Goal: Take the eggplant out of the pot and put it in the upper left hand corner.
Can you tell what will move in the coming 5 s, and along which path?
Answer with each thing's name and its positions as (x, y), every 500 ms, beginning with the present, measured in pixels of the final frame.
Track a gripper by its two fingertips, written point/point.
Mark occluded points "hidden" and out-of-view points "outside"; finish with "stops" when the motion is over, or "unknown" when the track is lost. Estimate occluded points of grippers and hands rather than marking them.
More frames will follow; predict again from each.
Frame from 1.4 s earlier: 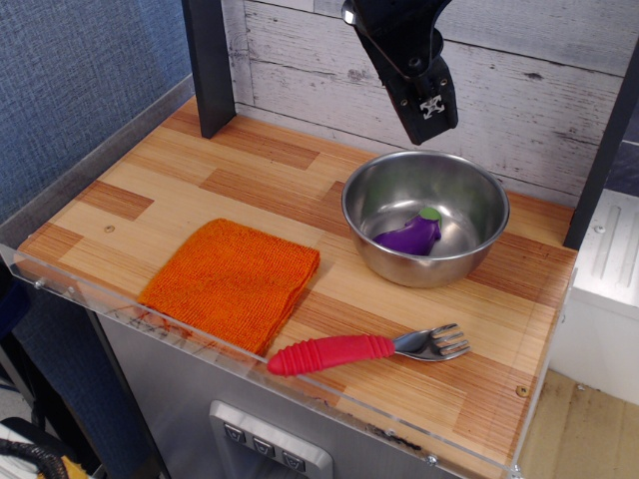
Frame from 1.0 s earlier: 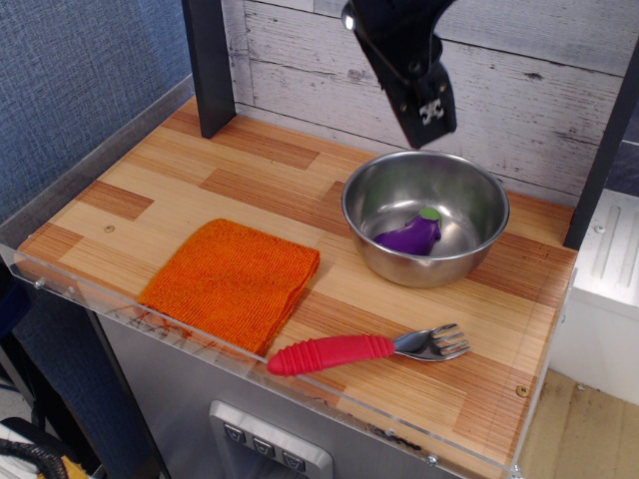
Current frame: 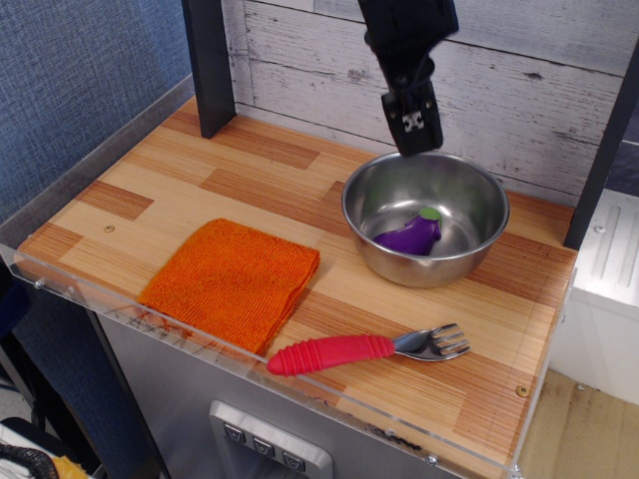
purple toy eggplant: (411, 236) (411, 236) (411, 236) (429, 237) (441, 238) (436, 187) (424, 102) (399, 36) (316, 42) (251, 95) (240, 130)
stainless steel pot: (425, 218) (425, 218) (425, 218) (427, 215) (430, 212) (435, 212) stops
black robot gripper: (420, 151)/(426, 124) (402, 198)/(410, 168) (395, 250)/(403, 216) (405, 261)/(411, 227) (410, 267)/(417, 237) (406, 217)/(412, 192) (397, 135)/(402, 114) (375, 74)/(381, 55) (301, 75)/(308, 54) (241, 121)/(249, 100) (230, 155)/(239, 130)

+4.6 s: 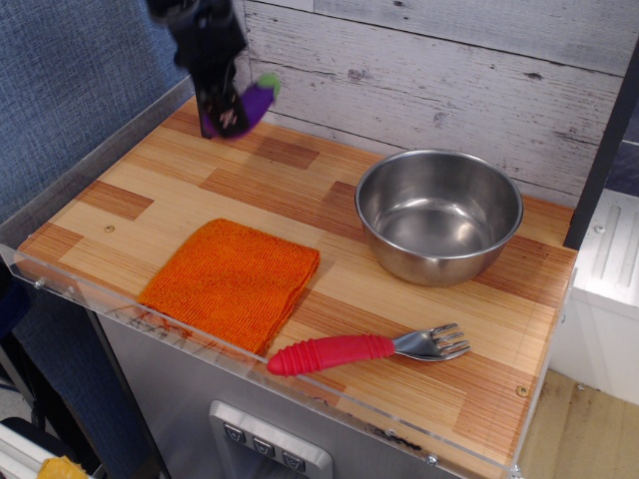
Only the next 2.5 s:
purple toy eggplant: (243, 110) (240, 135) (237, 160) (236, 170) stops
black robot gripper: (233, 134)/(241, 113) (230, 160)/(239, 134) (227, 186)/(236, 156) (234, 172)/(242, 140) (249, 77)/(256, 54) (246, 58)/(252, 36)

